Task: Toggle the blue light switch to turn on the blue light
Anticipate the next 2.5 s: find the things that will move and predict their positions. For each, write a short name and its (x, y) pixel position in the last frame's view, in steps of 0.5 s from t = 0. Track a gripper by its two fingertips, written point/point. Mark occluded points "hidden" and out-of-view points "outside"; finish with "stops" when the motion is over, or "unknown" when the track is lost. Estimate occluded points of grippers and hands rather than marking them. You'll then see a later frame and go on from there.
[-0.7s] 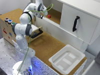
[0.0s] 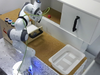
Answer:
gripper: (36, 19)/(31, 16) (28, 17)/(22, 15) (17, 14)/(11, 13) (10, 13)/(4, 13) (7, 14)/(4, 14) (8, 15)/(7, 15)

